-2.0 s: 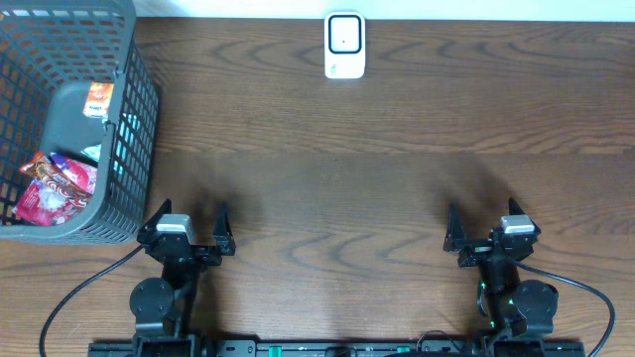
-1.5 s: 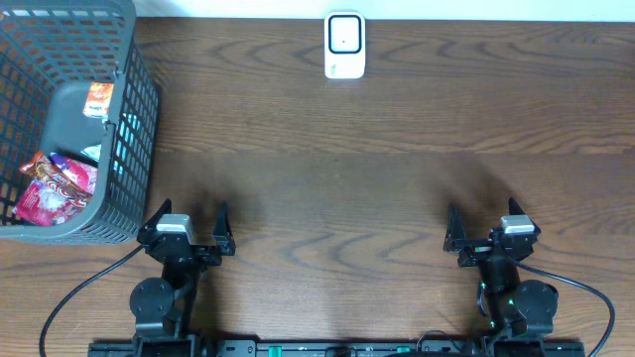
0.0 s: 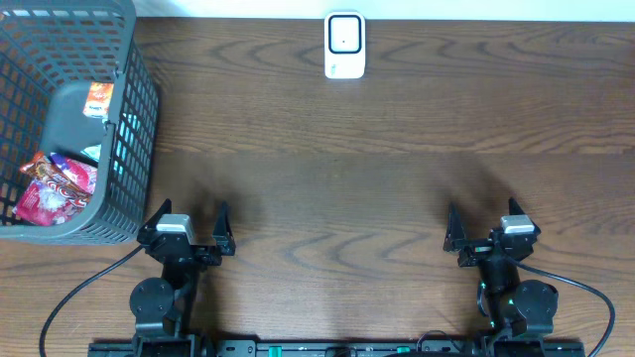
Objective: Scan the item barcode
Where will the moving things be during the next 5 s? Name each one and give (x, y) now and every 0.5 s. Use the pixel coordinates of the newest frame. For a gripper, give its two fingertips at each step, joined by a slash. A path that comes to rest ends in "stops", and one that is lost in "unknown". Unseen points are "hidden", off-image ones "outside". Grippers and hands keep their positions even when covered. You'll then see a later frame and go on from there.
red-brown candy bar: (57, 179) (57, 179) (57, 179) (57, 179) (57, 179) (57, 179) (57, 179) (57, 180) (51, 161) (19, 89) (24, 119)
pink and purple packet: (58, 190) (58, 190) (58, 190) (58, 190) (58, 190) (58, 190) (58, 190) (58, 191) (50, 168) (17, 77) (21, 116)
robot's left gripper: (172, 200)/(224, 203) (213, 204)/(252, 214) (187, 186)/(225, 217) (58, 70)/(133, 66) outside/(17, 10) outside/(38, 100) (25, 186)/(60, 148) (58, 205)/(80, 182) (61, 184)/(62, 183) outside (8, 110)/(9, 108)

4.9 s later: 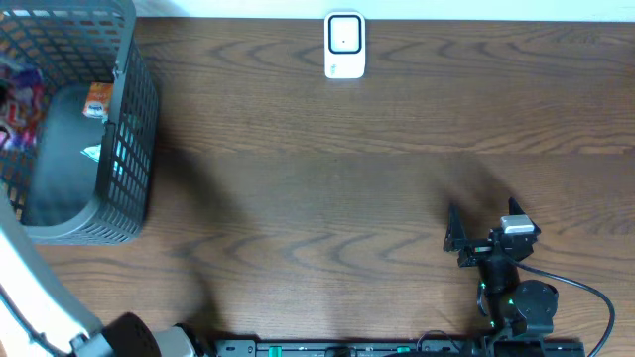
red-brown candy bar: (15, 109) (59, 157) (67, 163) (69, 162) (69, 163) (68, 168) (26, 124) (141, 14) (309, 65) (371, 114) (387, 126)
pink and purple packet: (12, 105) (60, 161) (70, 169) stops
teal packet: (105, 147) (105, 147) (105, 147) (108, 136) stops
robot's left gripper: outside (70, 164)/(71, 162) (69, 163)/(70, 161) (65, 182)/(84, 153) (74, 179)/(83, 164) (78, 172)/(79, 171) (1, 100)/(2, 98) outside (326, 79)/(328, 78) (373, 118)/(374, 118) (366, 109)/(382, 109)

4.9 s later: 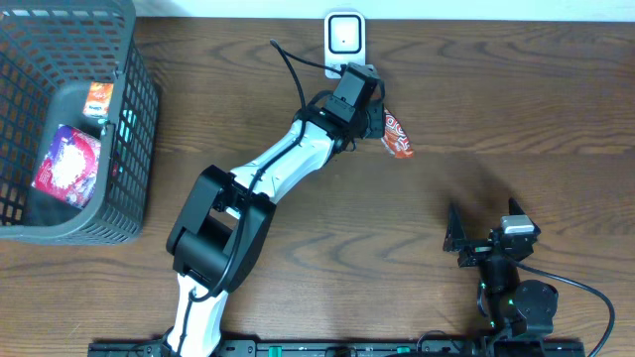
pink and purple packet: (67, 166) (67, 166) (67, 166) (67, 166) (67, 166) (69, 165) (70, 165) (71, 165) (69, 167) (26, 109) (181, 26)
robot's left gripper: (368, 114)/(384, 114) (297, 39)/(319, 37) (82, 25)/(111, 15) (34, 93)/(74, 57) (70, 131)/(101, 100) (83, 151)/(108, 123) (59, 144)/(85, 114) (81, 177)/(100, 158) (89, 171)/(91, 169) (6, 87)/(7, 85) (183, 13)/(186, 13)

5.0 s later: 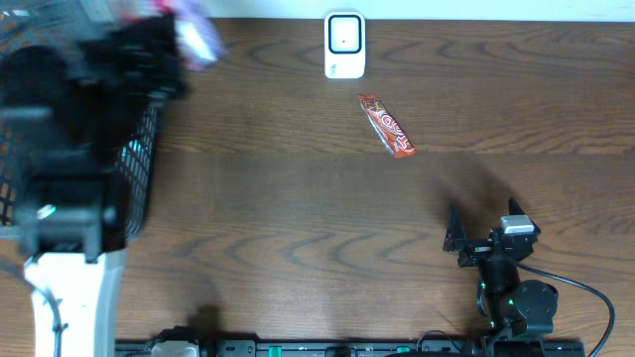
red-brown candy bar: (387, 126) (387, 126) (387, 126) (399, 125) (408, 125) stops
pink and purple packet: (181, 26) (367, 89) (349, 132) (376, 135) (394, 134) (374, 124) (365, 134) stops
robot's left gripper: (183, 13)/(186, 13) (367, 103)/(369, 105) (344, 134)/(345, 136) (361, 144)/(362, 146) (396, 149)/(397, 151) (368, 137)/(369, 139) (363, 123)/(375, 161) (310, 30)/(354, 72) (288, 65)/(337, 95) (181, 39)/(248, 46) outside/(35, 49)

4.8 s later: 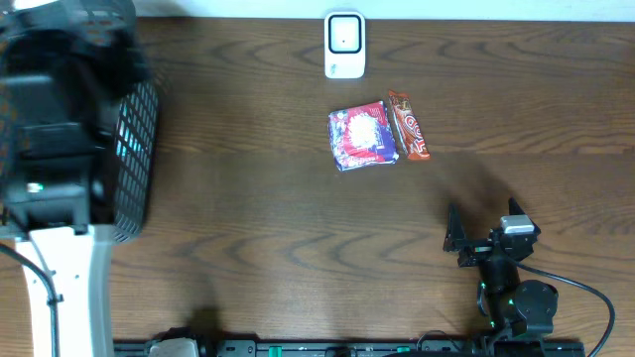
teal packet: (111, 129) (111, 129) (111, 129) (112, 129) (113, 130) (115, 132) (90, 112) (38, 28) (222, 36) (291, 102) (311, 132)
robot's left gripper: (31, 56)/(99, 29) outside/(31, 46) (29, 92)/(66, 55) (76, 117)/(110, 85) (104, 144)/(139, 119) (117, 142)/(128, 135) (71, 106)/(76, 103) (34, 27)/(39, 22) (227, 35)/(233, 34) (301, 109)/(306, 109) (307, 134)/(311, 134)

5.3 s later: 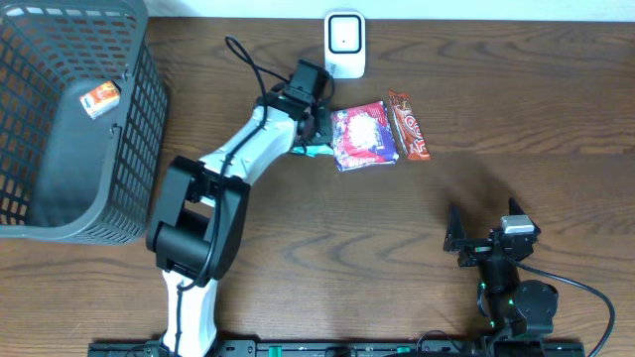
pink and purple packet: (363, 136) (376, 137) stops
teal packet: (314, 132) (334, 129) (326, 130) (324, 134) stops
robot's left gripper: (315, 132)/(320, 132) (338, 126)/(342, 127) (319, 125)/(326, 126) (314, 121)/(333, 123) outside outside/(16, 9) (36, 68)/(61, 42) (64, 87)/(91, 76) (64, 87)/(103, 90) (84, 90)/(121, 95) (103, 96)/(104, 96)

